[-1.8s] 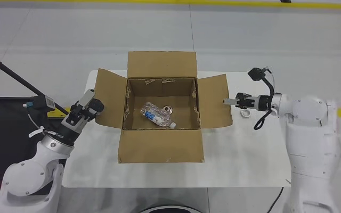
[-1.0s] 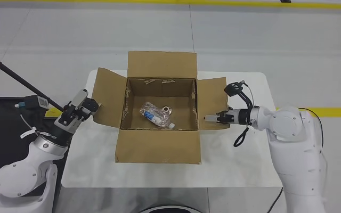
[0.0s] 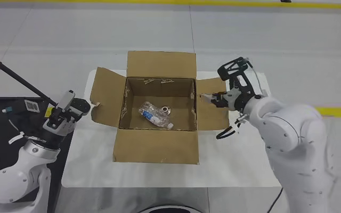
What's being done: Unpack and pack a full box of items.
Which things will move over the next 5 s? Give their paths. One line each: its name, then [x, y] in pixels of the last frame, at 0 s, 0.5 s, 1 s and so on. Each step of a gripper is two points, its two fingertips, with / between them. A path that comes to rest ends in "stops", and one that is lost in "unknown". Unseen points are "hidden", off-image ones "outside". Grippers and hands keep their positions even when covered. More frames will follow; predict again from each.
robot's left gripper: [84, 102]/[70, 92] [69, 104]/[47, 95] [68, 106]/[45, 96] [67, 104]/[43, 93] [67, 104]/[44, 94] [66, 104]/[44, 93] [67, 104]/[45, 93] [66, 104]/[43, 93] [67, 104]/[45, 93] stops
robot's right gripper: [199, 97]/[232, 81] [158, 102]/[184, 83] [153, 105]/[178, 87] [149, 114]/[172, 93] [144, 121]/[165, 100] [146, 124]/[167, 105] [150, 121]/[161, 110] [149, 113]/[155, 107] [156, 110]/[158, 108] [161, 111]/[163, 110] [153, 120]/[170, 102]

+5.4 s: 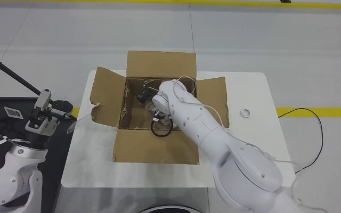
clear plastic bottle: [159, 113] [159, 113] [151, 108] [151, 106] [152, 104] [152, 101] [155, 100] [170, 102] [198, 106] [228, 109] [235, 114]
robot's left gripper: [66, 103]/[45, 91] [66, 103]/[44, 91] [67, 103]/[46, 91] [68, 103]/[47, 90] [68, 103]/[47, 90] [67, 104]/[52, 95] [77, 109]/[90, 113] [84, 106]/[103, 112] [83, 99]/[103, 105] [74, 97]/[85, 102] [70, 97]/[75, 100]
robot's right gripper: [154, 121]/[169, 105] [159, 115]/[164, 111] [150, 109]/[155, 104] [141, 102]/[145, 96] [148, 106]/[153, 100] [151, 106]/[156, 100] [152, 104]/[157, 97] [165, 108]/[171, 101] [189, 110]/[196, 104] [233, 111]/[240, 110] [234, 117]/[241, 117]

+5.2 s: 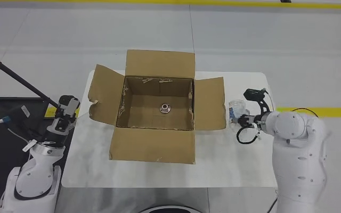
cardboard box: [156, 106] [156, 106] [156, 106] [156, 106] [154, 106] [149, 106] stops
clear plastic bottle: [237, 116] [231, 120] [231, 121] [235, 122] [237, 123] [239, 123] [239, 123] [239, 123] [239, 123] [239, 123] hidden
robot's left gripper: [70, 97]/[75, 100] [70, 97]/[76, 101] [67, 98]/[73, 100] [63, 97]/[69, 98] [58, 97]/[61, 97] [56, 98]/[58, 98] [61, 97]/[63, 97] [58, 99]/[59, 99] stops
robot's right gripper: [233, 119]/[239, 120] [227, 122]/[233, 123] [223, 122]/[236, 123] [224, 107]/[253, 108] [201, 96]/[239, 82] [189, 92]/[225, 76] [156, 108]/[182, 83] [151, 108]/[174, 81] [156, 115]/[176, 88] [157, 115]/[177, 89] [147, 107]/[173, 82]

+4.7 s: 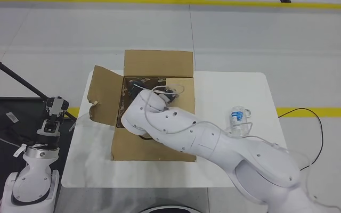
cardboard box: [149, 106] [149, 106] [149, 106] [149, 106] [149, 106] [149, 106] [149, 106] [149, 106] [152, 106] [156, 105] [156, 105]
robot's left gripper: [58, 99]/[59, 99] [55, 96]/[53, 96] [63, 84]/[58, 89] [100, 87]/[104, 89] [133, 97]/[141, 88] [154, 107]/[171, 94] [165, 112]/[183, 100] [171, 107]/[191, 97] [194, 103]/[216, 92] [200, 110]/[225, 101] [189, 93]/[210, 81]
robot's right gripper: [155, 114]/[175, 88] [146, 102]/[177, 78] [168, 97]/[202, 72] [186, 101]/[216, 76] [207, 86]/[231, 67] [258, 89]/[262, 71] [262, 96]/[265, 78] [262, 96]/[265, 78] [271, 100]/[272, 84] [275, 106]/[277, 90] [270, 106]/[274, 89]

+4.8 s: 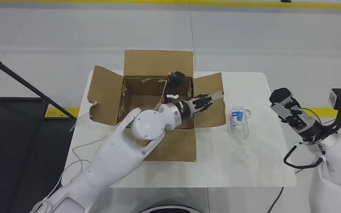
robot's left gripper: [199, 103]/[223, 93] [148, 74]/[153, 56] [69, 83]/[34, 66] [66, 90]/[26, 74] [70, 90]/[34, 71] [70, 90]/[34, 71] [70, 90]/[34, 71] [70, 90]/[34, 71] [70, 90]/[34, 71] [71, 89]/[37, 70] [68, 88]/[33, 68]
robot's right gripper: [273, 106]/[275, 91] [230, 111]/[246, 82] [160, 109]/[181, 79] [153, 105]/[174, 77] [147, 113]/[167, 88] [151, 108]/[164, 95] [154, 112]/[169, 99] [158, 111]/[169, 102] [157, 108]/[168, 101] [157, 107]/[168, 100] [158, 109]/[166, 104]

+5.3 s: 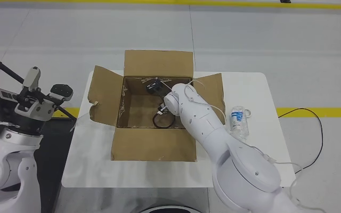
round metal flange: [164, 108] [160, 105] [148, 99] [139, 95] [155, 104] [183, 101] [211, 97] [238, 103] [259, 119] [257, 124] [256, 127]
robot's left gripper: [67, 88]/[33, 69] [68, 88]/[33, 68] [72, 86]/[37, 67] [72, 84]/[38, 64] stops
robot's right gripper: [161, 109]/[165, 106] [156, 104]/[161, 101] [145, 99]/[149, 95] [136, 96]/[138, 91] [152, 106]/[156, 99] [152, 106]/[155, 100] [173, 97]/[179, 90] [251, 102]/[258, 101] [255, 117]/[261, 117] [255, 123]/[261, 123] [253, 125]/[263, 125]

